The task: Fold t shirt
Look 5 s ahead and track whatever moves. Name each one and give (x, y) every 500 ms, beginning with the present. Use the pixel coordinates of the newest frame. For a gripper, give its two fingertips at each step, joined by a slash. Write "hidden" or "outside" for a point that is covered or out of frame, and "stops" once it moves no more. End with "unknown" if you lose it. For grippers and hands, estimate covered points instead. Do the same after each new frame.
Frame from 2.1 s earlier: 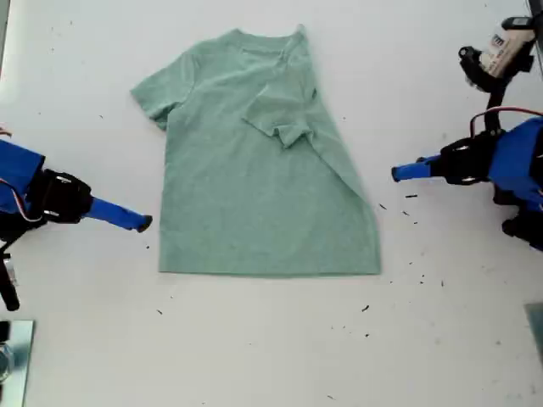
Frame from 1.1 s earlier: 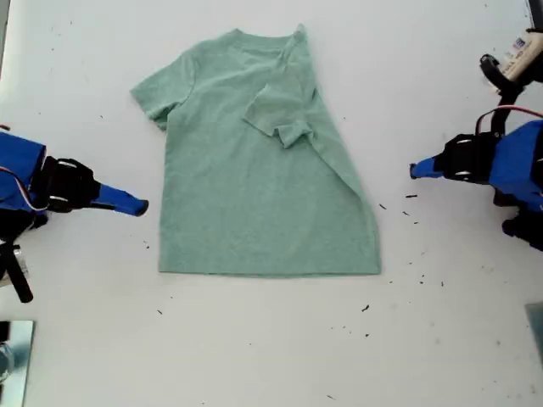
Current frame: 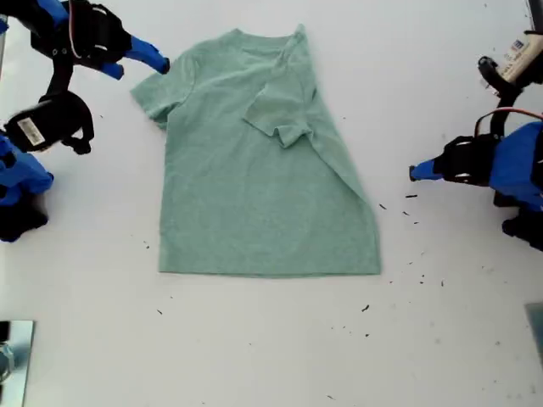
green t-shirt: (256, 161) (251, 160) (247, 159) (252, 162) (263, 172) (264, 173) (264, 173) (264, 173) (264, 173) (264, 173) (273, 176)
robot's left gripper: (143, 74)/(114, 76) (148, 99)/(122, 100) (156, 106)/(152, 107) (194, 86)/(193, 86) (259, 129)/(258, 129) (270, 126)/(247, 119) (162, 125)/(160, 125) (147, 192)/(146, 192) (147, 196)/(147, 196) stops
robot's right gripper: (418, 175)/(416, 175) (418, 175)/(416, 175) (418, 176)/(416, 176) (418, 176)/(416, 176) (418, 176)/(416, 176) (418, 177)/(416, 176) (418, 176)/(416, 176) (416, 170)/(414, 171) (372, 198)/(349, 209) (360, 213)/(353, 216) (374, 209)/(373, 210)

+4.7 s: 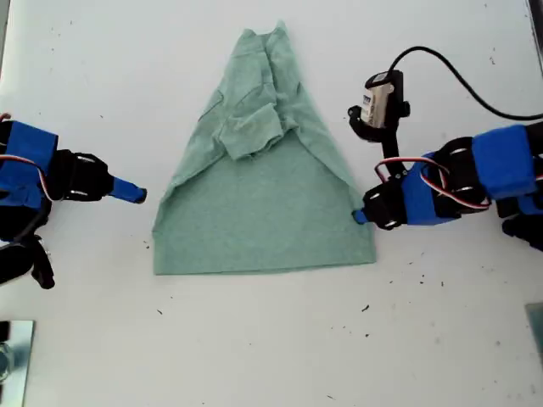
green t-shirt: (264, 173) (281, 179) (269, 178) (258, 182) (252, 188) (250, 190) (250, 190) (250, 190) (250, 190) (249, 190) (240, 190)
robot's left gripper: (147, 198)/(147, 198) (147, 198)/(147, 198) (147, 199)/(147, 199) (147, 199)/(147, 199) (147, 198)/(147, 198) (147, 198)/(147, 198) (146, 203)/(145, 203) (143, 248)/(133, 245) (149, 247)/(124, 239) (169, 251)/(157, 246) (170, 230)/(170, 230)
robot's right gripper: (360, 213)/(359, 213) (374, 199)/(372, 200) (328, 200)/(327, 201) (282, 239)/(261, 248) (256, 228)/(237, 240) (304, 189)/(299, 191) (409, 168)/(407, 169) (411, 165)/(409, 166) stops

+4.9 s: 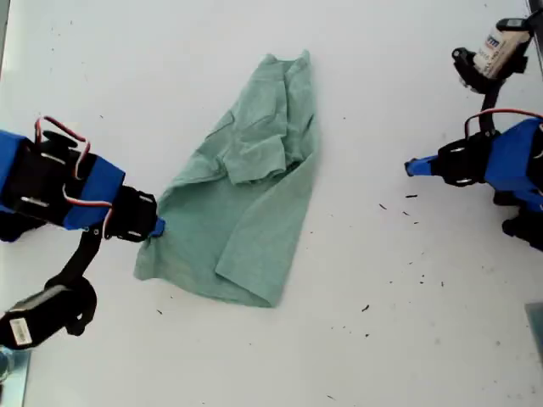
green t-shirt: (238, 191) (252, 185) (261, 181) (261, 181) (261, 181) (261, 181) (261, 181) (261, 181) (261, 182) (260, 185) (260, 210)
robot's left gripper: (166, 234)/(166, 234) (222, 228)/(221, 228) (270, 264)/(250, 254) (261, 261)/(243, 251) (143, 201)/(140, 201) (141, 212)/(141, 212) (204, 240)/(183, 231) (216, 251)/(193, 240) (221, 274)/(198, 261) (237, 286)/(234, 284) (241, 315)/(239, 314)
robot's right gripper: (412, 165)/(410, 165) (412, 165)/(410, 165) (412, 165)/(411, 166) (412, 165)/(411, 166) (412, 165)/(411, 166) (412, 172)/(410, 173) (308, 208)/(286, 219) (293, 254)/(270, 266) (288, 272)/(267, 285) (279, 278)/(273, 281) (278, 298)/(276, 301)

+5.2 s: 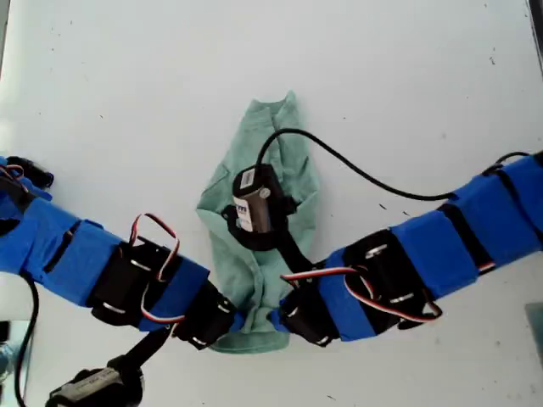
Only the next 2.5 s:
green t-shirt: (260, 225) (265, 191) (271, 164) (273, 154) stops
robot's left gripper: (238, 329)/(236, 327) (257, 256)/(256, 255) (262, 161)/(240, 151) (187, 65)/(153, 70) (154, 147)/(145, 150) (151, 197)/(144, 199)
robot's right gripper: (276, 316)/(274, 319) (275, 229)/(272, 231) (315, 131)/(299, 134) (419, 67)/(393, 54) (418, 136)/(399, 133) (422, 160)/(409, 158)

